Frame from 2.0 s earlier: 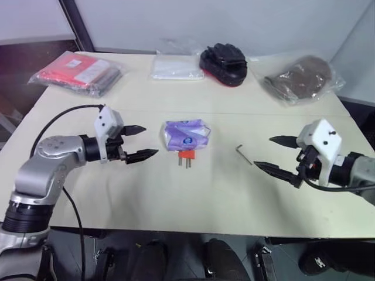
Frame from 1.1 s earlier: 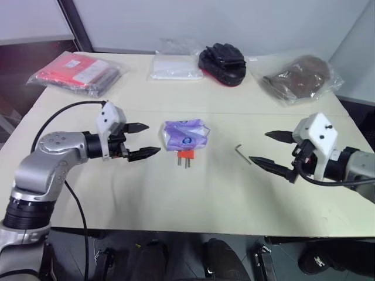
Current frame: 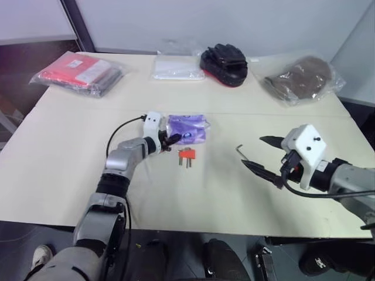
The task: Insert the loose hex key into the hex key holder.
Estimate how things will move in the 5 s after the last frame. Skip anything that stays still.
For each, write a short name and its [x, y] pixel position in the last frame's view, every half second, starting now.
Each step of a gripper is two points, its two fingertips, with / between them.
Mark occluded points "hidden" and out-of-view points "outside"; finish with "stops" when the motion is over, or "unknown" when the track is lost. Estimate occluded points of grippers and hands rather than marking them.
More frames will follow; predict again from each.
purple tissue pack: [187, 129] [158, 116] [57, 124] [53, 128] [45, 132] [37, 136] [37, 136] [32, 138] [32, 138] [34, 138] [39, 135]
orange hex key holder: [186, 156] [186, 156] [190, 156] [190, 156] [185, 156] [182, 156] [182, 156] [178, 156] [176, 155] [177, 151] [192, 134]
left gripper: [175, 132]/[182, 136] [152, 123]/[154, 124] [59, 131]/[62, 132] [54, 132]/[62, 131] [96, 132]/[109, 138] [131, 131]/[146, 144] [139, 135]/[151, 150] [139, 136]/[152, 152] [138, 135]/[152, 150] [141, 133]/[155, 148] [161, 120]/[173, 136]
right gripper: [259, 138]/[241, 160] [254, 140]/[237, 162] [245, 141]/[230, 163] [245, 142]/[230, 163] [231, 141]/[220, 163] [214, 140]/[207, 161] [200, 142]/[194, 160] [191, 142]/[185, 160] [185, 144]/[179, 161] [184, 144]/[180, 154] [198, 127]/[197, 137]

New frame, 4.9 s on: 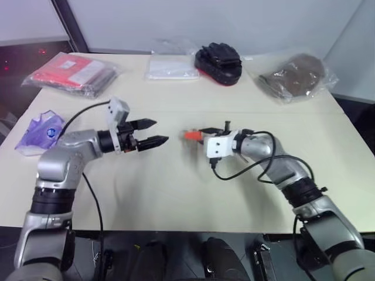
orange hex key holder: [193, 137] [189, 121] [188, 117] [191, 119] [192, 122] [190, 112] [189, 115] [188, 119] [189, 119] [194, 113] [197, 109]
metal hex key: [239, 153] [239, 153] [239, 153] [239, 153] [239, 153] [239, 153] hidden hidden hidden [233, 60] [216, 69]
left gripper: [157, 122]/[169, 138] [177, 110]/[185, 129] [188, 106]/[195, 124] [193, 113]/[196, 118] [194, 116]/[197, 121] [192, 107]/[194, 111] [190, 110]/[193, 115] [189, 114]/[192, 118] [190, 115]/[193, 119] [195, 108]/[198, 112] [199, 103]/[202, 107]
right gripper: [198, 130]/[197, 140] [196, 113]/[196, 125] [194, 108]/[196, 122] [197, 109]/[199, 122] [198, 106]/[200, 126] [240, 108]/[223, 132] [237, 123]/[225, 139] [233, 138]/[227, 146] [232, 127]/[229, 130] [234, 49]/[230, 50] [219, 57]/[215, 58]

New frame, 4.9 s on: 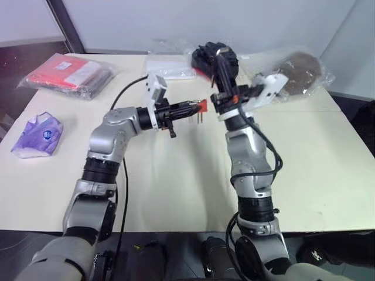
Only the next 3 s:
orange hex key holder: [197, 109] [198, 107] [197, 107] [198, 107] [198, 105] [212, 123] [221, 159]
metal hex key: [217, 67] [209, 76] [208, 79] [208, 79] [206, 104] [219, 120] [228, 159]
left gripper: [199, 103]/[202, 107] [199, 102]/[202, 106] [199, 101]/[202, 105] [199, 101]/[202, 105] [199, 100]/[202, 104] [211, 118]/[214, 122] [223, 155]/[225, 158]
right gripper: [221, 55]/[217, 56] [210, 66]/[207, 67] [209, 69]/[205, 70] [208, 69]/[204, 70] [221, 88]/[197, 96] [278, 124]/[247, 132] [286, 138]/[254, 144]

